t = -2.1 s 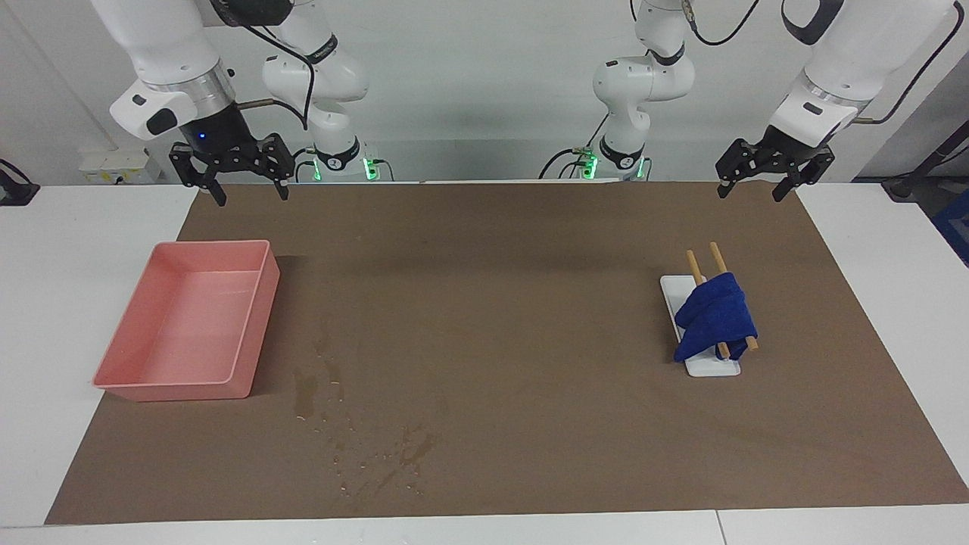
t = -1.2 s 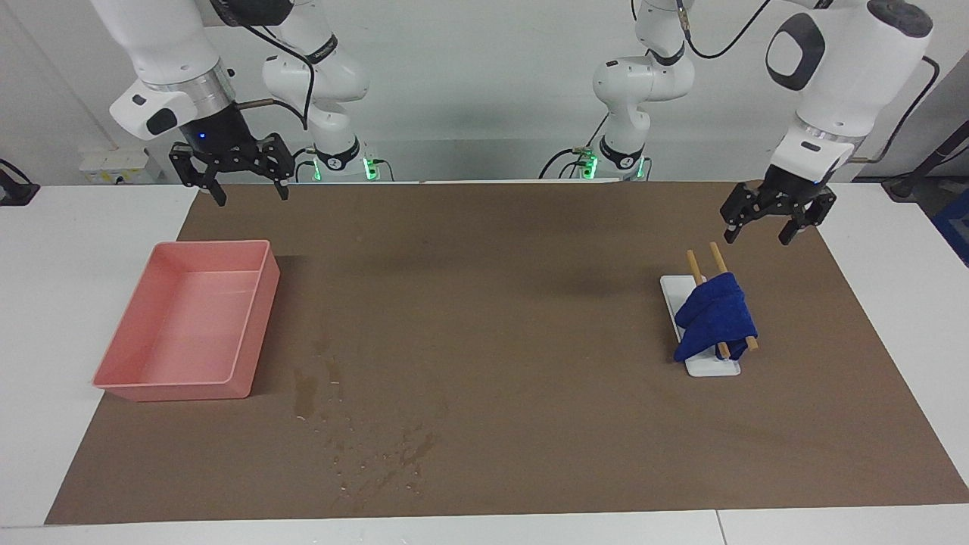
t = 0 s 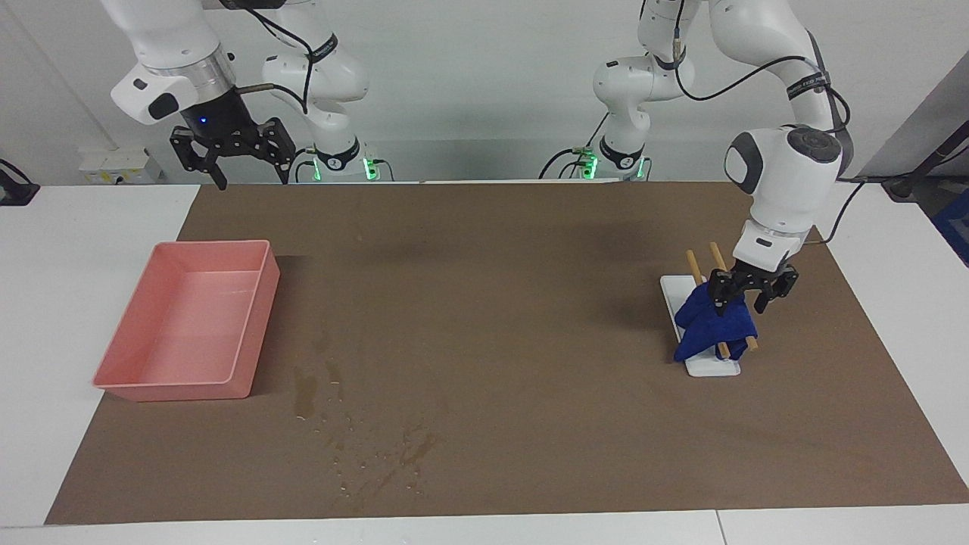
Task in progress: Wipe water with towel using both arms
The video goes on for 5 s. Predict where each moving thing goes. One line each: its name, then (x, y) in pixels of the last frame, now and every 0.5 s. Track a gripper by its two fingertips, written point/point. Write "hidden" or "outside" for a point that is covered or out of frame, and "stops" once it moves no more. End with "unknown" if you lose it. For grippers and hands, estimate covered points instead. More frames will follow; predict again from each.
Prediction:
blue towel: (715, 316) (715, 316) (716, 317) (712, 308) (617, 299) (523, 285) (481, 268) (473, 260) (467, 256) (439, 252) (380, 262)
robot's left gripper: (722, 313)/(759, 310) (734, 315)/(755, 313) (746, 314)/(749, 313) (723, 293)/(724, 292) (601, 278)/(600, 276) (508, 261)/(507, 258) (487, 242)/(486, 239) (462, 229)/(461, 227) (468, 232)/(466, 229) (470, 236)/(465, 226) (536, 266)/(540, 245)
robot's right gripper: (226, 185)/(284, 180) (245, 192)/(301, 184) (262, 189)/(315, 180) (282, 208)/(333, 198) (391, 191)/(425, 198) (434, 191)/(437, 214) (457, 224)/(456, 252) (470, 242)/(470, 268) (468, 251)/(469, 256) (437, 249)/(442, 251) (363, 264)/(370, 263)

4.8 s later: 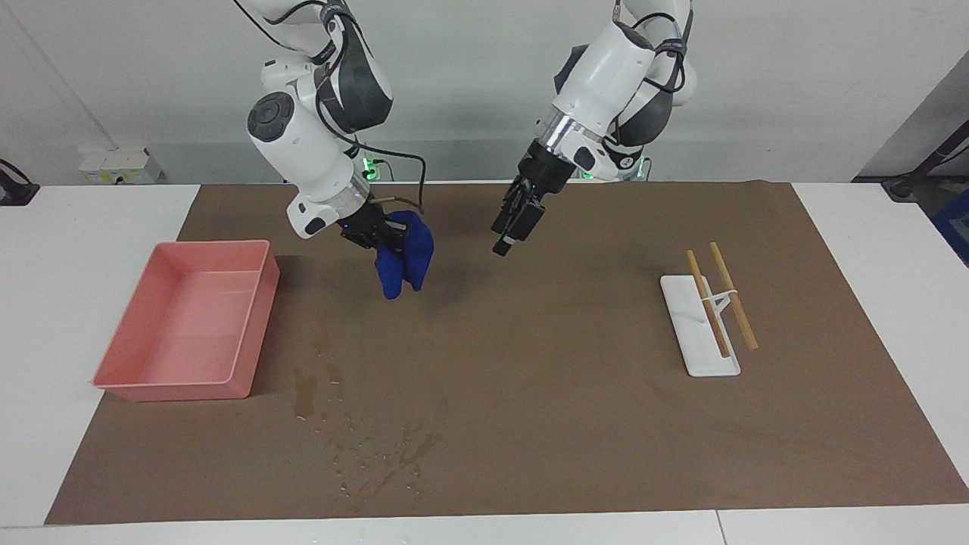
blue towel: (404, 253) (346, 276) (325, 296) (320, 312) (320, 343) (327, 377) (341, 400) (341, 410) (345, 407) (341, 391) (333, 362)
robot's left gripper: (495, 251)/(491, 232) (600, 276)/(625, 261) (698, 247)/(746, 247) (701, 228)/(751, 232) (712, 219)/(762, 222) (718, 192)/(770, 196) stops
robot's right gripper: (397, 255)/(404, 255) (330, 271)/(338, 269) (305, 302)/(312, 299) (306, 314)/(313, 312) (313, 344)/(321, 341) (322, 376)/(329, 374) (341, 395)/(349, 392) (331, 412)/(340, 409) (340, 409)/(348, 407) (336, 389)/(343, 386) (327, 365)/(335, 363)

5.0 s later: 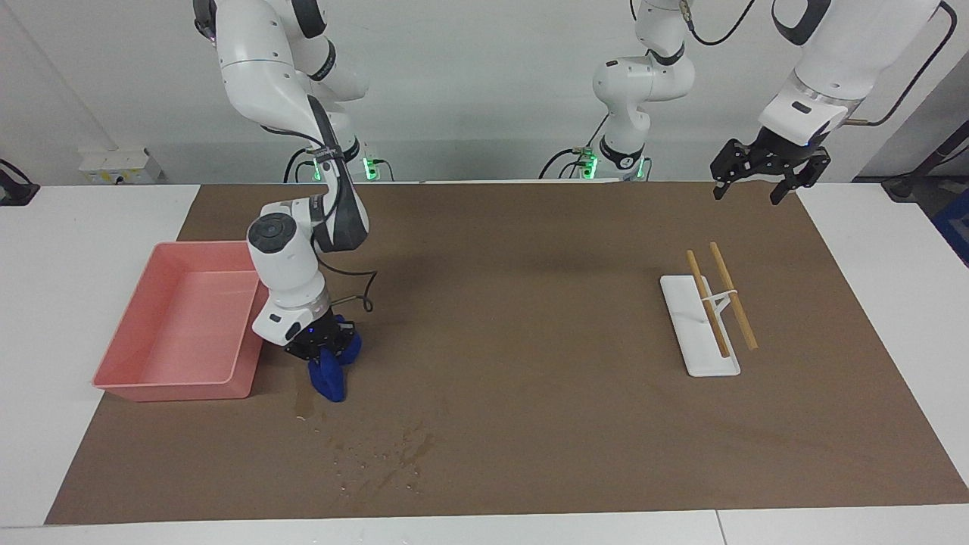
blue towel: (333, 362) (330, 335) (338, 298) (333, 257) (259, 241) (195, 267) (177, 289) (198, 312) (210, 322) stops
robot's right gripper: (327, 364)/(335, 362) (323, 342)/(331, 341) (332, 302)/(339, 301) (313, 235)/(321, 235) (241, 222)/(250, 221) (180, 265)/(190, 263) (158, 294)/(167, 292) (143, 297)/(183, 287) (147, 208)/(209, 193) (188, 181)/(250, 169) (196, 184)/(259, 171)

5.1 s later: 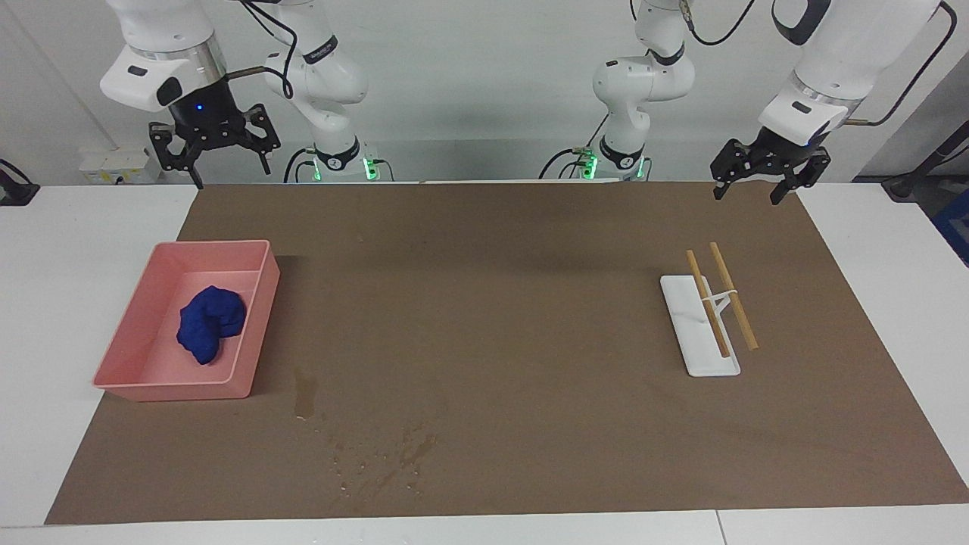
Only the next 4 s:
robot's right gripper: (201, 184)/(264, 171) (194, 193)/(256, 180) (206, 193)/(265, 183) (202, 194)/(261, 185) (203, 194)/(261, 184) (190, 194)/(250, 185) stops

